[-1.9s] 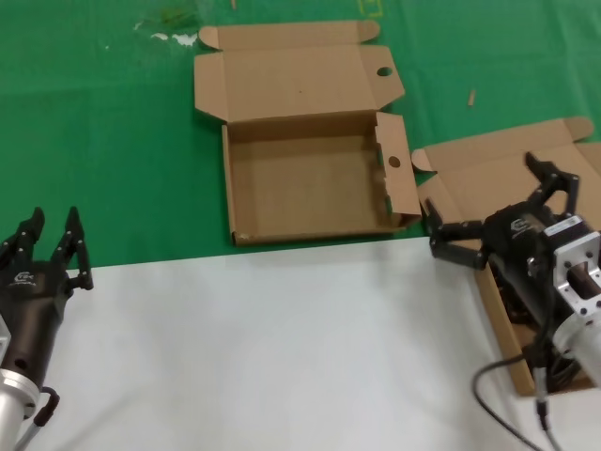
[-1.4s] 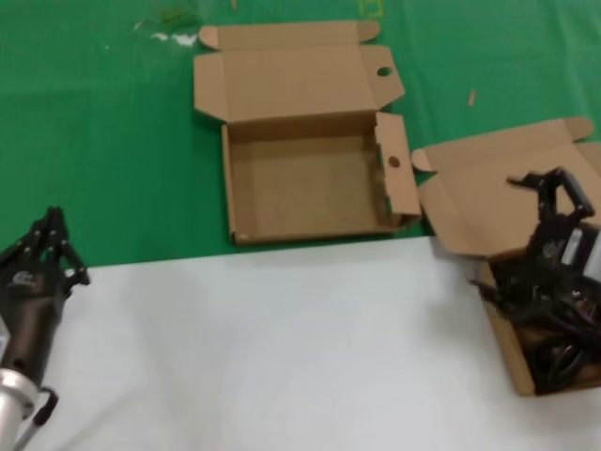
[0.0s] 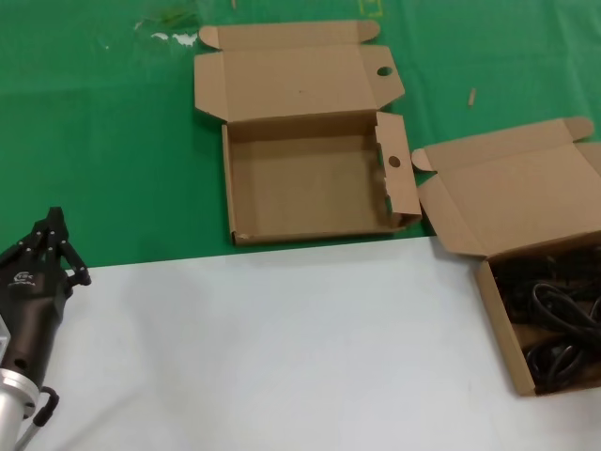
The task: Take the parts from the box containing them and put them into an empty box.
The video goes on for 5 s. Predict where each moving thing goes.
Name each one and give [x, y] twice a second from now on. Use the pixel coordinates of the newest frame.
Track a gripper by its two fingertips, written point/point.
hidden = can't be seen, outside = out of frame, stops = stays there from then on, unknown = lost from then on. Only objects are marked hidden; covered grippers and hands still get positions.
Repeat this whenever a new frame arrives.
robot's right gripper: outside outside outside outside [597, 309]/[597, 303] [590, 311]/[589, 303] [582, 324]/[581, 301] [588, 344]/[585, 289] [590, 345]/[589, 284] [586, 335]/[587, 289] [582, 322]/[583, 304]

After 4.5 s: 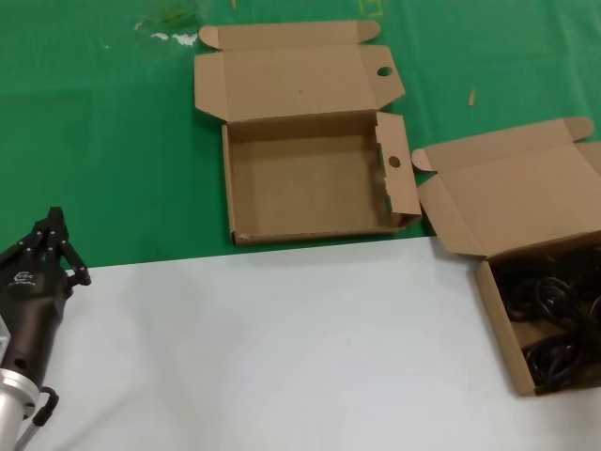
bundled black power cord: [578, 312] [574, 311] [551, 264] [528, 216] [391, 157] [328, 148] [326, 161] [324, 174] stops
robot's left gripper: [50, 209]/[57, 209] [50, 209]/[57, 209] [50, 209]/[57, 209] [50, 209]/[57, 209] [50, 209]/[57, 209] [50, 209]/[57, 209] [50, 209]/[57, 209] [50, 209]/[57, 209] [49, 209]/[58, 209] [36, 211]/[70, 211] [18, 215]/[85, 215]
robot's right gripper: [586, 335]/[587, 289] [582, 322]/[583, 304] [583, 308]/[583, 301] [511, 213]/[511, 207] [364, 140]/[364, 134] [305, 146]/[305, 140] [279, 138]/[280, 121] [276, 155]/[283, 108] [278, 168]/[291, 93] [264, 175]/[296, 88] [270, 171]/[323, 94]

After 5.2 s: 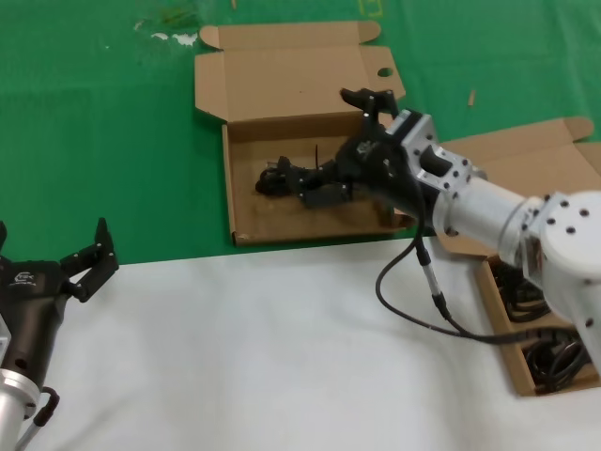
robot's left gripper: [9, 219]/[92, 217] outside/[100, 222] stops
robot's right gripper: [280, 169]/[341, 99] [327, 171]/[404, 119] [396, 183]/[485, 154] [441, 196]/[535, 179] stops

